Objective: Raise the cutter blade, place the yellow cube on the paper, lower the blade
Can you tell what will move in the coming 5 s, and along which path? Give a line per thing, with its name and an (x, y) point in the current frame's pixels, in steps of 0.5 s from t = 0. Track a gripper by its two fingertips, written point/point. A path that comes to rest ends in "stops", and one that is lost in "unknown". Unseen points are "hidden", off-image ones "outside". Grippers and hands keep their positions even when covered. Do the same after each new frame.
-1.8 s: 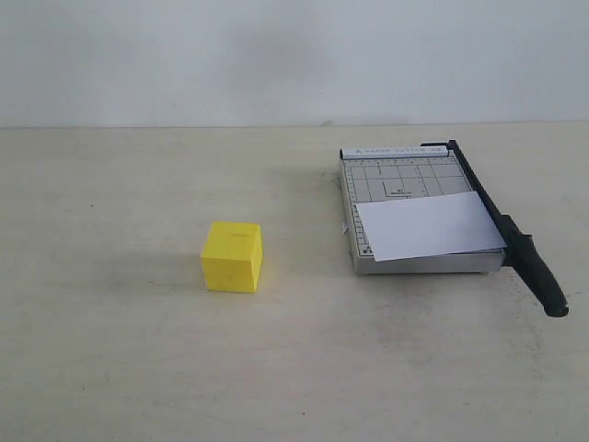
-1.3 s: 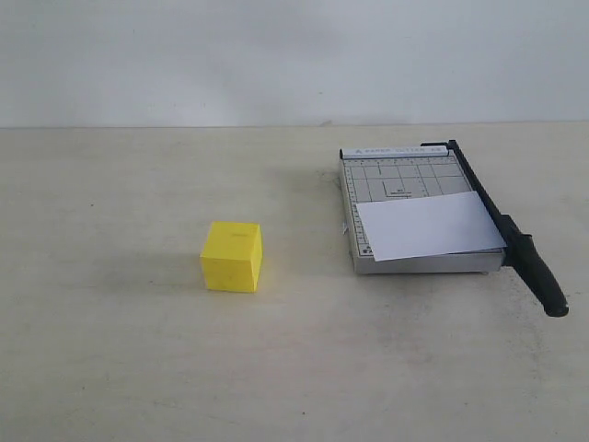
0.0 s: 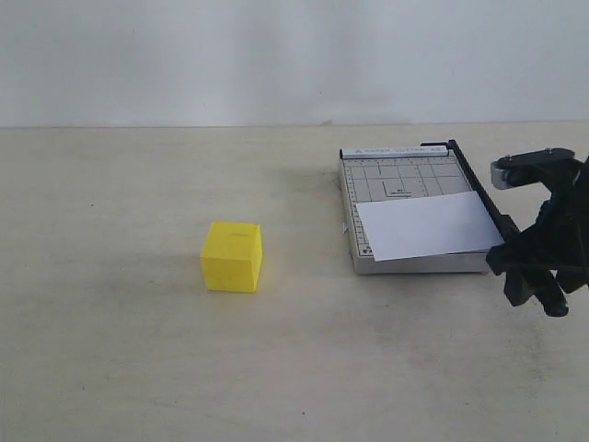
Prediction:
black cutter blade arm: (512, 236) (513, 233) (517, 216) (521, 183) stops
right gripper: (515, 302)/(568, 289) (529, 299)/(557, 292) (537, 269)/(562, 264) (552, 207)/(576, 202) (575, 171)/(587, 163) outside outside outside outside outside outside

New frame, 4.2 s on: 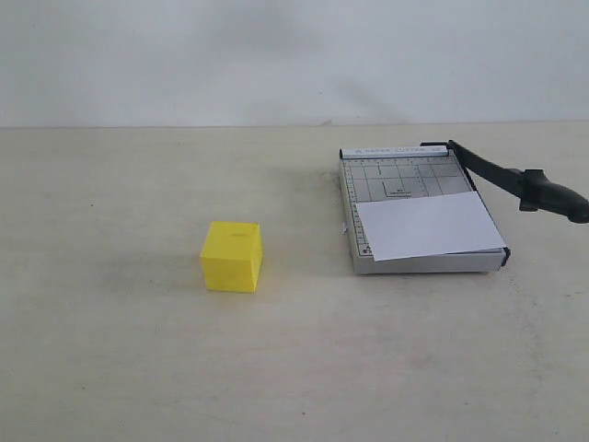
white paper sheet: (430, 226) (430, 226) (430, 226) (430, 226) (430, 226) (430, 226) (430, 226) (430, 226) (438, 226) (460, 226) (472, 225)
left gripper: outside outside outside outside (173, 190)/(167, 181) (288, 206)/(283, 199) (388, 223)/(383, 217) (409, 219)/(404, 213) (424, 227)/(419, 222) (446, 236)/(441, 230) (459, 235)/(455, 229)

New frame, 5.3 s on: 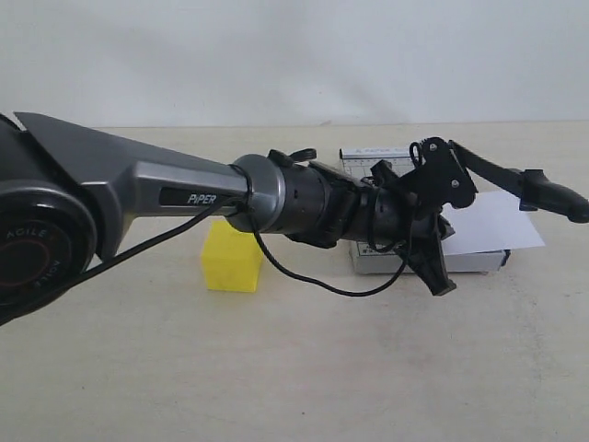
left gripper: (454, 232)/(449, 227) (465, 210)/(460, 205) (431, 168)/(427, 162) (371, 176)/(342, 169) (312, 184)/(257, 176) (265, 194)/(190, 185) (271, 211)/(194, 202) (273, 225)/(195, 215) (267, 231)/(194, 222) (262, 233)/(196, 225) (259, 238)/(198, 230)

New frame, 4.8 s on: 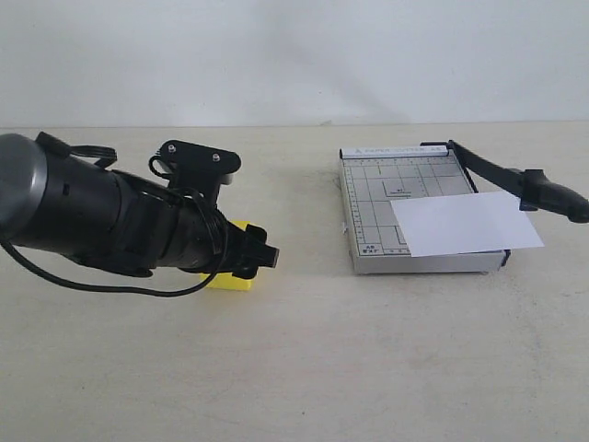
yellow cube: (226, 254) (225, 253) (252, 222) (370, 150) (450, 165) (450, 174) (449, 183) (448, 191) (446, 195) stops
left gripper: (260, 235)/(198, 227) (258, 244)/(198, 235) (277, 227)/(227, 203) (388, 171)/(338, 132) (464, 192)/(419, 150) (462, 201)/(422, 159) (460, 211)/(424, 168) (458, 218)/(425, 174) (456, 221)/(423, 178) stops

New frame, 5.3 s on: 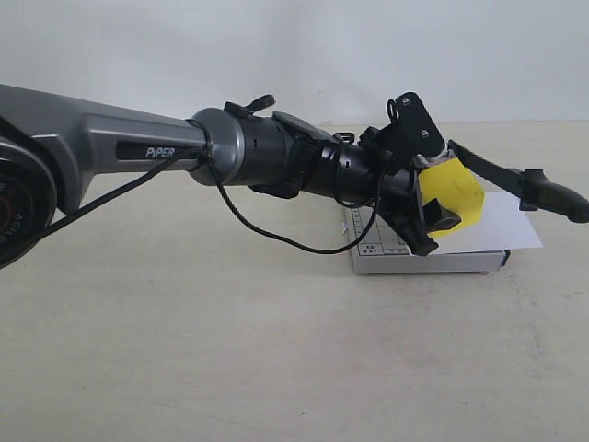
yellow cube: (447, 196) (448, 197) (447, 209) (444, 208) stops
left gripper: (459, 220)/(421, 177) (460, 220)/(421, 176) (460, 218)/(428, 172) (451, 205)/(423, 157) (430, 185)/(410, 134) (419, 174)/(402, 127) (408, 164)/(394, 121) (398, 153)/(387, 115) (389, 176)/(378, 151) (380, 200)/(370, 187) (250, 302)/(242, 281)

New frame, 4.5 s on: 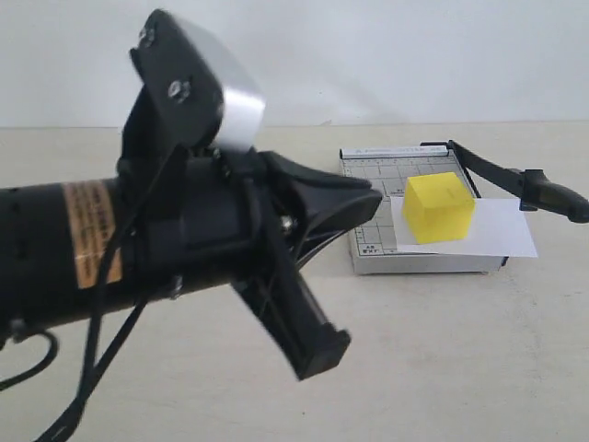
left gripper: (380, 200)/(370, 187) (250, 302)/(242, 281) (172, 364)/(165, 338) outside outside outside outside outside outside outside outside

